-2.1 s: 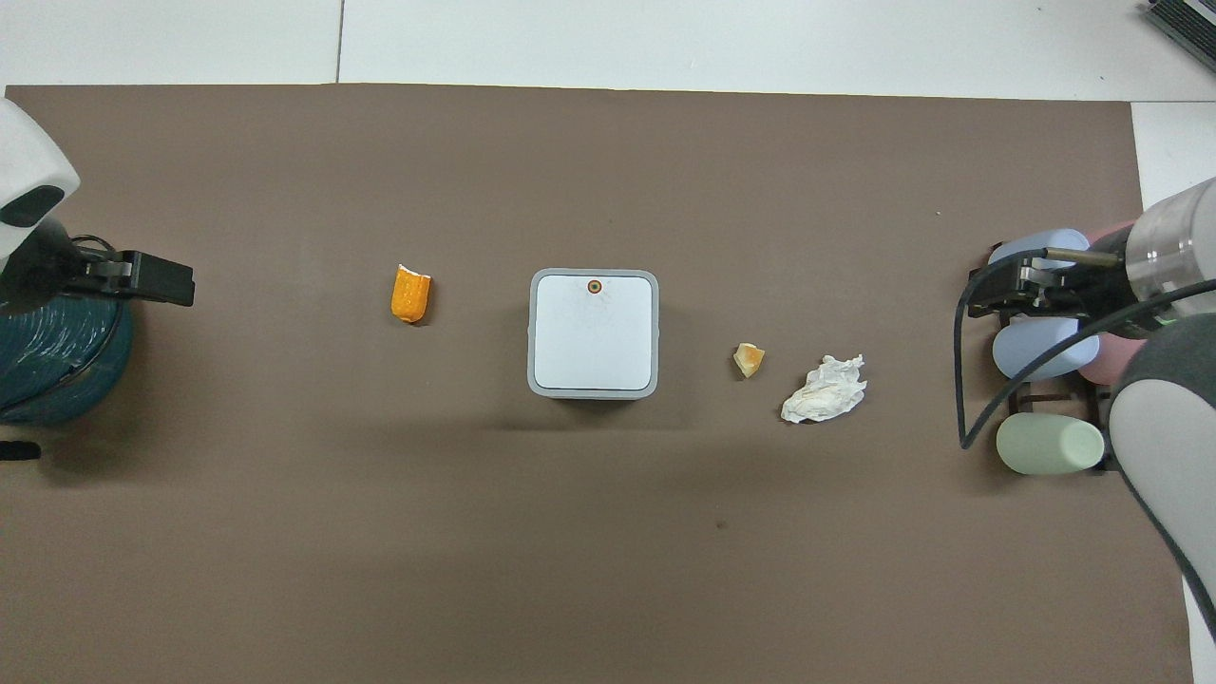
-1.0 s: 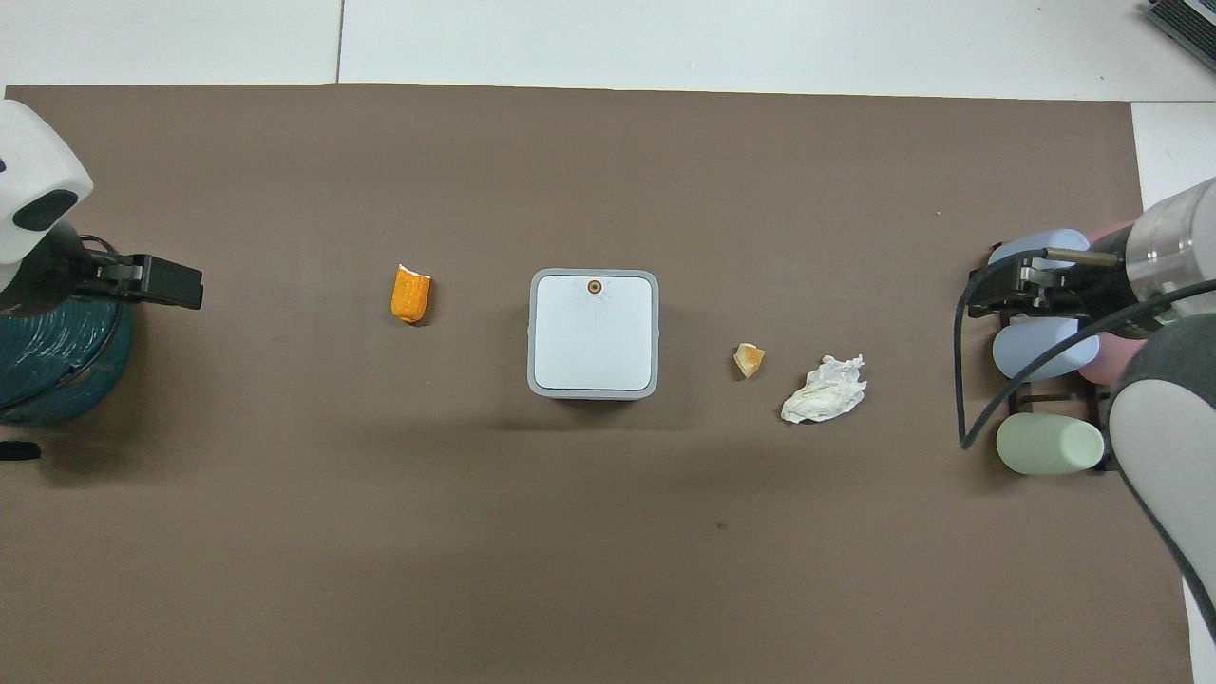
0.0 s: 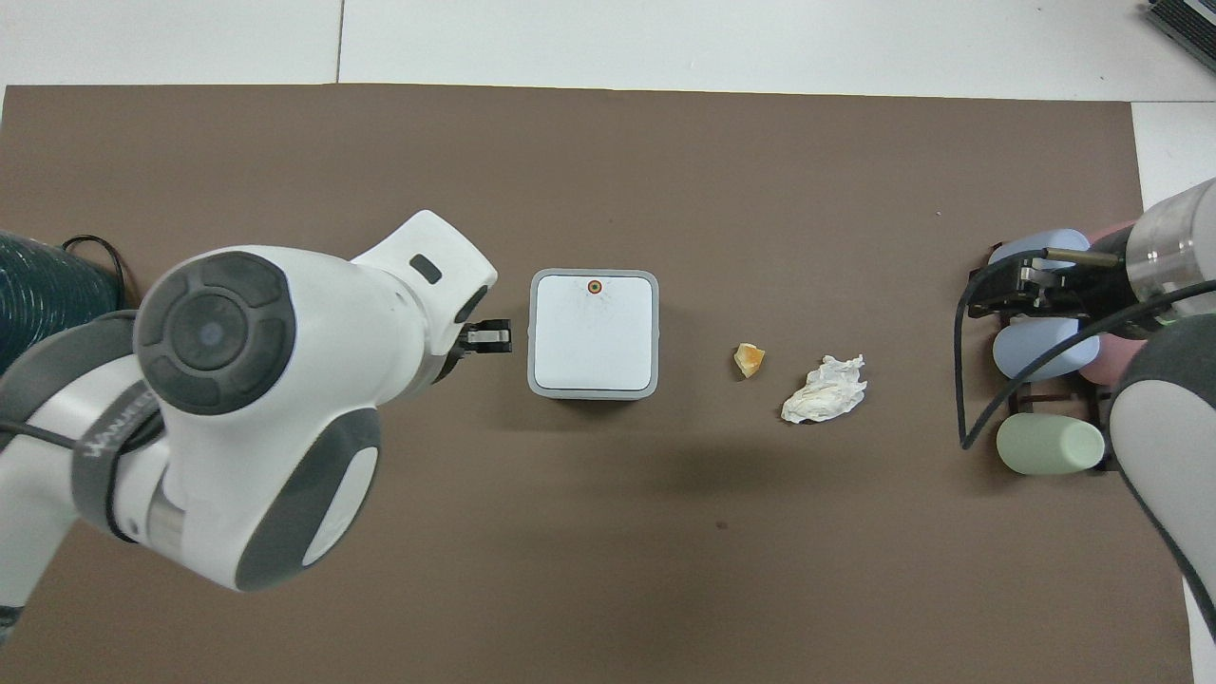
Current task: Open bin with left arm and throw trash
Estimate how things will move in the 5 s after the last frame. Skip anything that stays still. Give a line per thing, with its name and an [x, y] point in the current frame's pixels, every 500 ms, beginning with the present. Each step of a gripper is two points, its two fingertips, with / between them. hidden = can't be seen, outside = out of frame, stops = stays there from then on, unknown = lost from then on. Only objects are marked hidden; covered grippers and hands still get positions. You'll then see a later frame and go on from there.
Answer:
white bin lid: [593, 332] [593, 332] [593, 332] [593, 332] [593, 336] [593, 354] [593, 374] stops
crumpled white tissue: [825, 389] [825, 389] [825, 389] [825, 389] [825, 389] [825, 389] [825, 389] [825, 389] [829, 394] [829, 359] [795, 312]
robot's left gripper: [468, 334]/[450, 335] [571, 325]/[567, 325] [584, 311]/[583, 311] [600, 313]/[599, 313] [587, 309]/[586, 309] [503, 265]/[502, 265] [451, 278]/[420, 279] [432, 290]/[372, 283] [443, 296]/[388, 283] [442, 301]/[399, 290] [439, 289]/[413, 284]
robot's right gripper: [1078, 323]/[976, 306] [1078, 323]/[976, 306] [1078, 323]/[976, 306] [1078, 323]/[976, 306] [1079, 323]/[977, 306] [1037, 321]/[943, 306] [966, 372]/[885, 361] [885, 366]/[818, 359] [857, 371]/[826, 367] [843, 337]/[842, 336] [826, 282]/[826, 282]

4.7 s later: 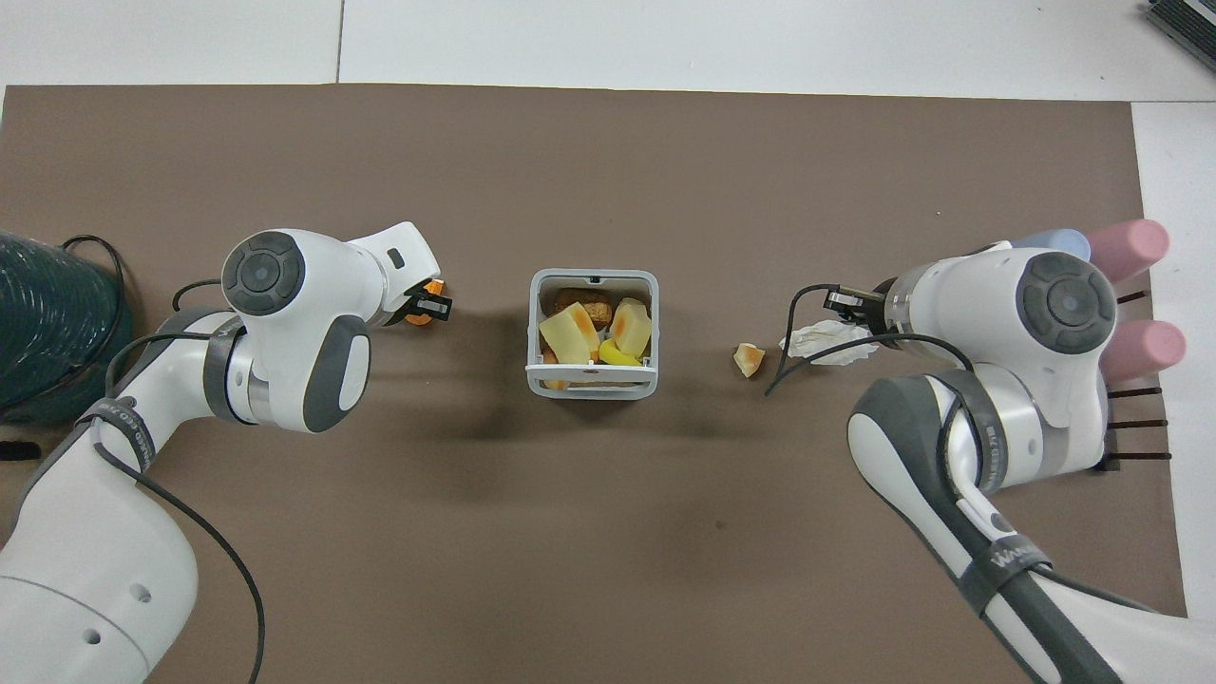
orange peel: [424, 300] [435, 271] [512, 293] [570, 318] [555, 344] stops
crumpled white tissue: [830, 340] [773, 294] [703, 297] [636, 303] [591, 315] stops
small yellowish food scrap: [749, 359] [749, 359] hidden hidden hidden hidden [748, 359] [744, 362] [750, 337] [726, 298] [662, 295]
robot's left gripper: [435, 299]/[409, 292] [450, 269]/[422, 266] [549, 267]/[516, 268] [597, 291]/[538, 294] [541, 246]/[462, 256] [344, 209]/[262, 220] [218, 235]/[122, 241] [189, 278]/[82, 283] [197, 291]/[93, 297] [199, 288]/[95, 293] [206, 282]/[103, 286]
robot's right gripper: [848, 317]/[847, 316] [798, 265]/[797, 265] [705, 251]/[704, 250] [671, 278]/[658, 269] [708, 290]/[648, 248] [777, 280]/[711, 255] [784, 341]/[719, 330] [759, 352]/[733, 348] [749, 337]/[746, 337] [750, 264]/[748, 263] [660, 276]/[657, 275]

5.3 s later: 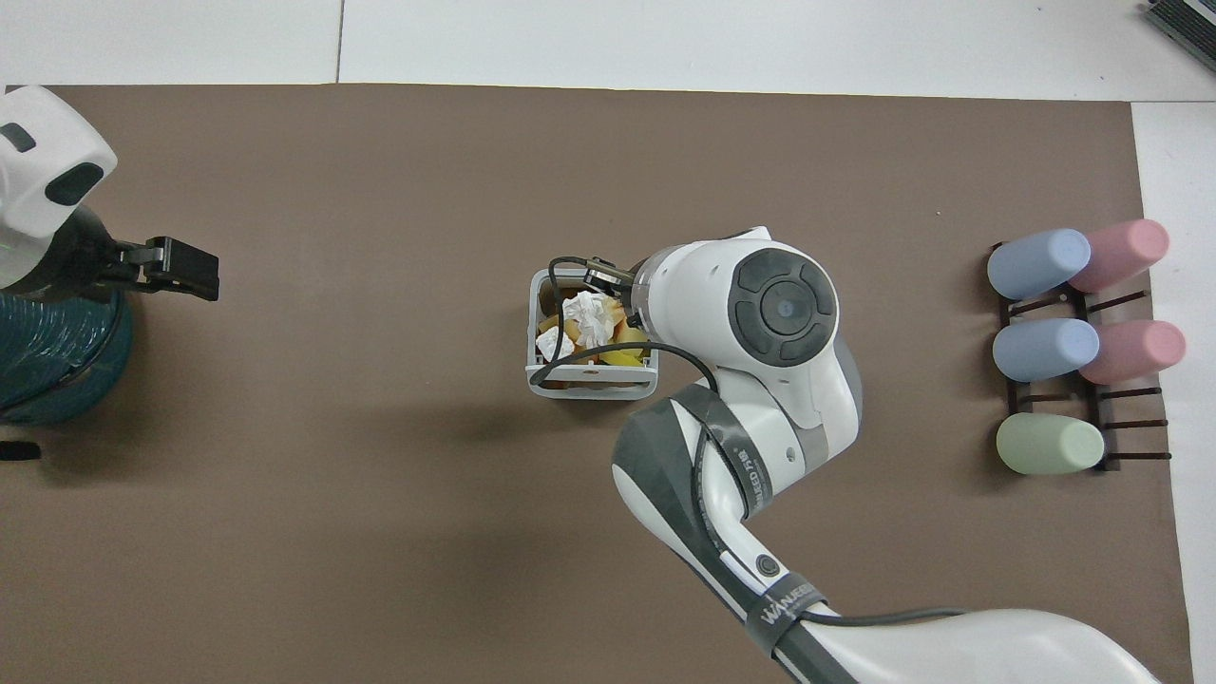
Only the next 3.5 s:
robot's right gripper: [626, 291]/[623, 290] [655, 309]/[598, 285] [769, 276]/[696, 248] [965, 271]/[878, 248] [1043, 310]/[946, 290] [1091, 324]/[988, 309] [1092, 335]/[989, 321] [1100, 341]/[997, 325]

